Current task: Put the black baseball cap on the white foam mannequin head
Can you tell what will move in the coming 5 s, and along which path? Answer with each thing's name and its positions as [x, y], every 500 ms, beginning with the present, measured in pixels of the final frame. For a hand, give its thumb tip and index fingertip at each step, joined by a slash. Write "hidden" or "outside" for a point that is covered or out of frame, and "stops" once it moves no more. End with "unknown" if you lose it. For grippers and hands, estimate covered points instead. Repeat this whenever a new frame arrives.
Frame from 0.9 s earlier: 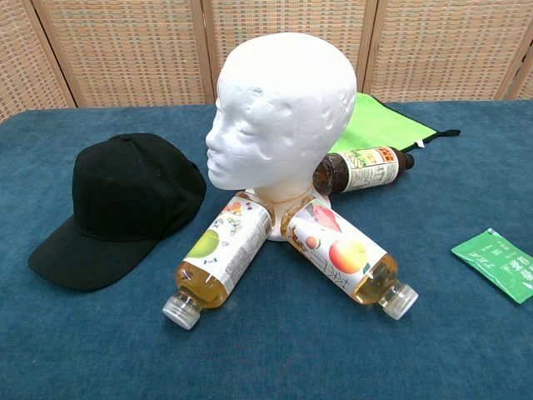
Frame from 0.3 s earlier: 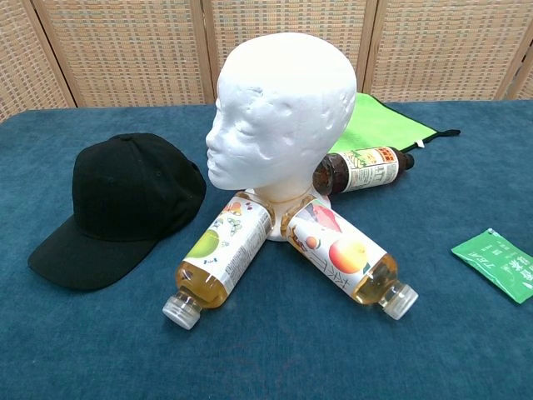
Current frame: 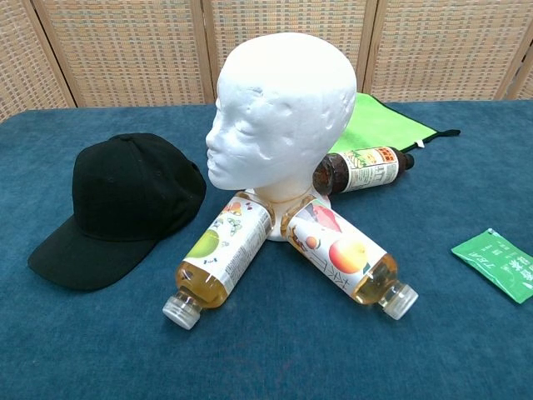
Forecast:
black baseball cap: [122, 208] [122, 208] [122, 208] [122, 208] [122, 208] [122, 207] [123, 204] [129, 188] [135, 168] [124, 118] [115, 52]
five-fingered robot hand: outside outside [0, 221]/[15, 143] [15, 261]/[67, 198] [34, 275]/[82, 216] [51, 275]/[90, 230] [59, 266]/[90, 231] [68, 243]/[93, 213] [73, 219]/[98, 192] [54, 153]/[81, 138] [29, 82]/[62, 64]

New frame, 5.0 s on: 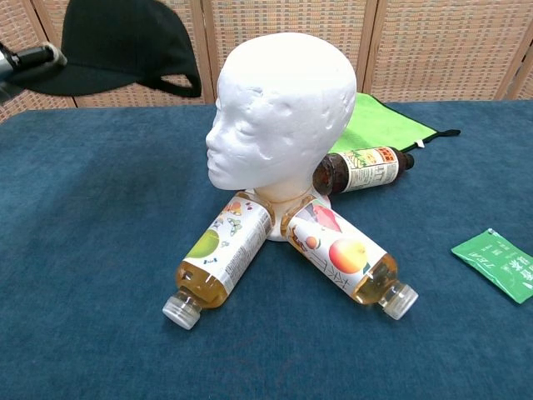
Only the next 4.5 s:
black baseball cap: [115, 52] hidden [287, 0] [287, 25] [281, 52] [268, 90] stops
five-fingered robot hand: [29, 82]/[62, 64] outside outside outside [183, 82]/[221, 65] [171, 101]/[198, 84] [168, 103]/[201, 82] [147, 106]/[225, 57] [110, 137]/[193, 53] outside

